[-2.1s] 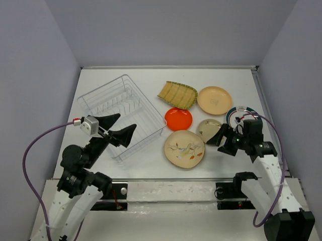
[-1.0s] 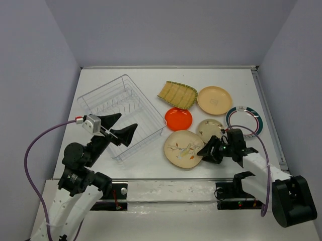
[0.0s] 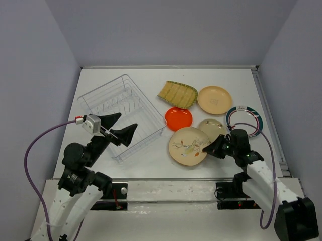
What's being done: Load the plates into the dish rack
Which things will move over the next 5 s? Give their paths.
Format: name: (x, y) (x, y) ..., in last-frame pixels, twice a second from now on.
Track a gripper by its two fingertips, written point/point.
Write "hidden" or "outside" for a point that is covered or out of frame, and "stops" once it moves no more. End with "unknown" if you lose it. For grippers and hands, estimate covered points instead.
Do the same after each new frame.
large beige bird-pattern plate: (189, 146) (192, 105) (153, 83) (135, 79) (130, 84) (129, 89) (131, 94) stops
left gripper: (121, 113)/(137, 124) (113, 113)/(131, 119) (95, 115)/(114, 114) (95, 116)/(113, 114) (94, 116)/(113, 114) (94, 116)/(112, 114) (94, 116)/(113, 115) stops
right gripper: (202, 150)/(204, 151) (206, 110)/(208, 112) (166, 85)/(168, 87) (143, 85)/(146, 86) (133, 91)/(136, 90) (129, 92)/(135, 90) (138, 87)/(156, 81) (202, 110)/(209, 103) (218, 132)/(222, 138) (219, 134)/(222, 138) (220, 133)/(222, 135)

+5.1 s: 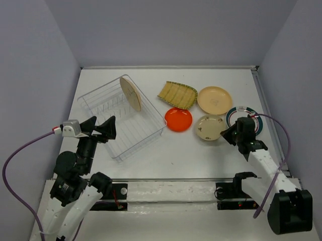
small cream patterned plate: (210, 128) (171, 98) (126, 84) (124, 89) (124, 92) (126, 98) stops
left gripper: (96, 116)/(115, 116) (91, 117)/(109, 114) (84, 120)/(102, 114) (81, 121)/(98, 114) (81, 121)/(98, 114) (82, 121)/(99, 114) (84, 120)/(101, 114) (87, 119)/(103, 114) (87, 120)/(103, 117) (86, 121)/(101, 120) (86, 121)/(102, 119)
right gripper: (220, 133)/(222, 135) (180, 103)/(182, 104) (133, 88)/(137, 87) (127, 93)/(131, 91) (126, 99)/(131, 97) (128, 99)/(135, 96) (155, 97)/(164, 97) (215, 112)/(221, 117) (251, 120)/(253, 128) (253, 128)/(255, 136) (254, 127)/(255, 133)

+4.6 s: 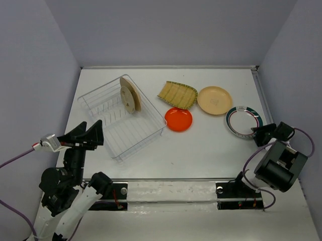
white plate with green and red rim: (244, 122) (248, 117) (216, 89) (150, 75) (119, 85) (119, 93) (120, 98) stops
left gripper: (86, 122)/(101, 120) (86, 121)/(102, 119) (87, 119)/(104, 116) (84, 119)/(101, 114) (81, 120)/(98, 114) (81, 120)/(98, 114) (81, 120)/(98, 114) (82, 120)/(99, 114) (85, 119)/(102, 114) (86, 119)/(104, 114) (87, 119)/(104, 114)
right gripper: (251, 129)/(254, 137) (255, 127)/(255, 132) (228, 98)/(227, 103) (160, 83)/(161, 84) (123, 91)/(127, 90) (122, 97)/(126, 95) (118, 100)/(128, 95) (157, 106)/(168, 106) (205, 113)/(210, 118) (220, 106)/(225, 112) (229, 104)/(232, 108)

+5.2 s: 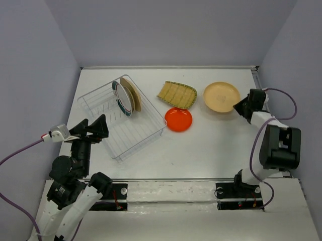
yellow plate: (222, 97) (143, 65) (104, 82) (108, 89) (111, 89) (112, 91) (110, 101) (111, 104) stops
left gripper: (87, 119)/(105, 114) (79, 122)/(96, 113) (75, 126)/(82, 116) (72, 127)/(80, 117) (73, 127)/(81, 117) (73, 127)/(81, 117) (73, 127)/(81, 117) (74, 127)/(83, 117) (76, 124)/(91, 115) (84, 119)/(101, 112) (85, 119)/(101, 112)
right gripper: (233, 106)/(234, 108) (165, 70)/(164, 75) (114, 91)/(117, 89) (115, 96)/(119, 94) (117, 96)/(121, 94) (117, 98)/(121, 96) (113, 109)/(121, 105) (111, 108)/(133, 99) (159, 107)/(166, 103) (186, 124)/(191, 126) (193, 121)/(195, 123)

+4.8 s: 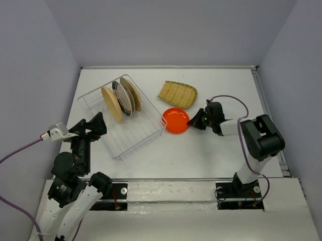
orange-red plate: (176, 120) (190, 114) (144, 108) (106, 102) (104, 101) (102, 107) hidden hidden (106, 102) stops
left gripper: (85, 119)/(101, 112) (85, 119)/(102, 112) (80, 120)/(96, 112) (75, 122)/(91, 113) stops
right gripper: (187, 124)/(189, 125) (203, 118)/(204, 120) (152, 112)/(155, 112) (111, 108)/(114, 106) (108, 110)/(112, 108) (108, 115)/(111, 113) (108, 120)/(112, 118) (109, 117)/(112, 115) (108, 109)/(112, 107) stops

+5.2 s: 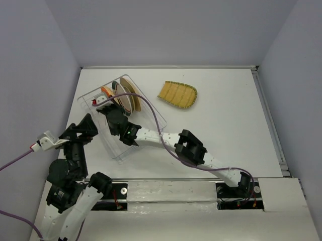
large beige bird-pattern plate: (131, 94) (131, 94) (131, 94) (131, 94) (131, 94) (131, 94) (131, 94) (131, 94) (131, 94) (133, 94) (138, 93)
small cream patterned plate: (128, 99) (128, 99) (128, 99) (128, 99) (128, 99) (128, 99) (128, 99) (128, 99) (128, 99) (130, 99) (136, 99)
white plate with green and red rim: (122, 98) (122, 98) (122, 98) (122, 98) (122, 98) (122, 98) (123, 98) (123, 98) (123, 98) (124, 98) (130, 98)
yellow plate: (112, 104) (112, 104) (112, 104) (112, 104) (112, 104) (112, 104) (112, 104) (112, 104) (112, 104) (114, 104) (121, 105)
orange-red plate: (109, 103) (104, 101) (100, 106) (97, 106) (103, 100) (103, 102) (111, 109) (111, 110) (111, 110) (113, 110) (120, 111)
white wire dish rack: (122, 117) (122, 117) (122, 117) (122, 117) (122, 117) (122, 117) (123, 117) (123, 117) (123, 117) (125, 117) (133, 116)
left gripper: (73, 123)/(89, 113) (55, 127)/(66, 118) (52, 126)/(63, 120) (62, 124)/(75, 117) (65, 123)/(78, 116) (66, 123)/(79, 116) (66, 123)/(80, 115) (67, 123)/(80, 116) (72, 121)/(85, 115) (76, 119)/(91, 113) (76, 119)/(92, 113)
right gripper: (110, 107)/(114, 105) (107, 107)/(110, 105) (102, 111)/(106, 109) (100, 110)/(104, 108) (105, 105)/(109, 103) (106, 106)/(109, 104) (96, 116)/(109, 103) (119, 98)/(132, 90) (164, 129)/(174, 129) (164, 125)/(169, 127) (177, 117)/(179, 119)

